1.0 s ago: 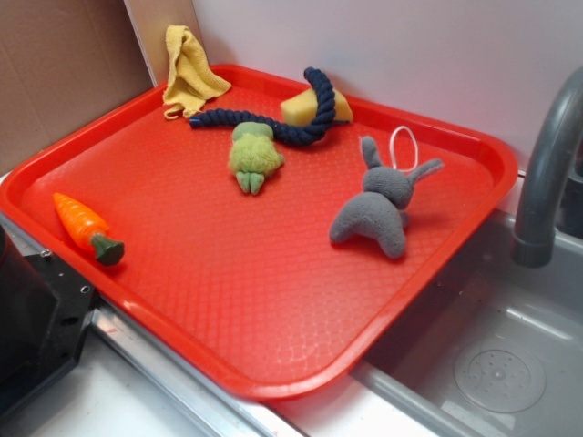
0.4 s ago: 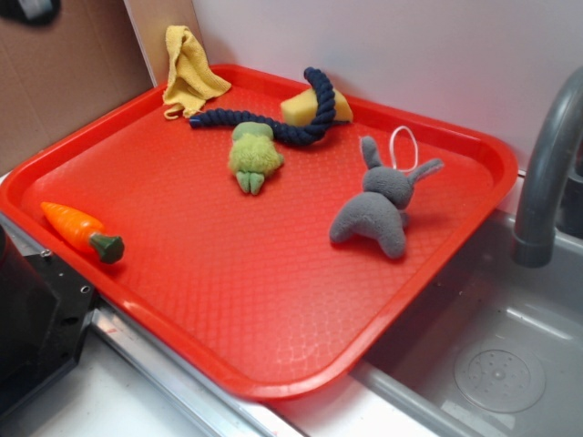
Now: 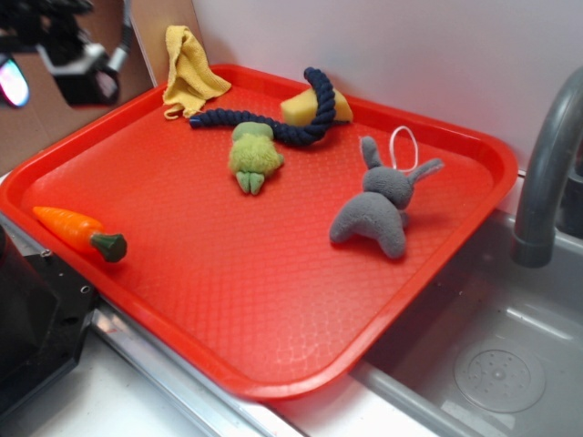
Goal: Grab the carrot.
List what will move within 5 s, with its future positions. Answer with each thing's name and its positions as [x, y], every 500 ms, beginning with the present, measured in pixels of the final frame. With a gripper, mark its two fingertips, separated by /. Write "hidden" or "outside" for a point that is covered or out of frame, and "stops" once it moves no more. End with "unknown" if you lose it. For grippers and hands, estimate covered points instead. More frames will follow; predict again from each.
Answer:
orange toy carrot: [79, 232] [80, 232] [87, 227] [158, 192] [169, 198] [167, 197] [166, 196] [191, 202] [217, 208] [214, 210] [213, 213]
black robot gripper: [18, 100]/[75, 98] [43, 191]/[104, 181] [61, 235]/[117, 229] [96, 224]/[131, 229] [119, 188]/[146, 203] [107, 213]/[130, 245] [94, 239]/[115, 288] [100, 203]/[115, 250] [107, 167]/[116, 213] [164, 155]/[182, 198] [210, 197]/[245, 235]

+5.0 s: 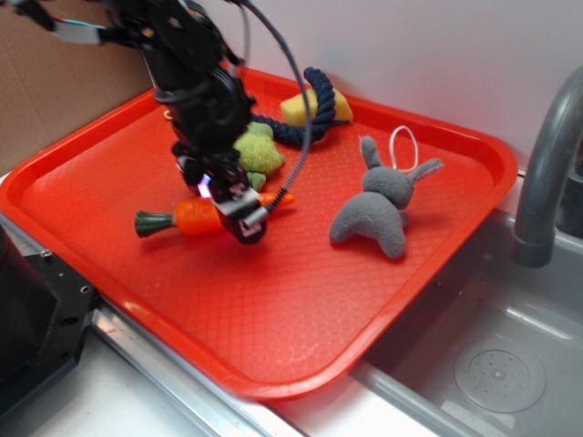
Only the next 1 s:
orange toy carrot: [213, 213] [161, 201] [102, 151]
black robot gripper: [210, 197]/[245, 235] [183, 190]/[204, 220] [138, 140]/[152, 163]

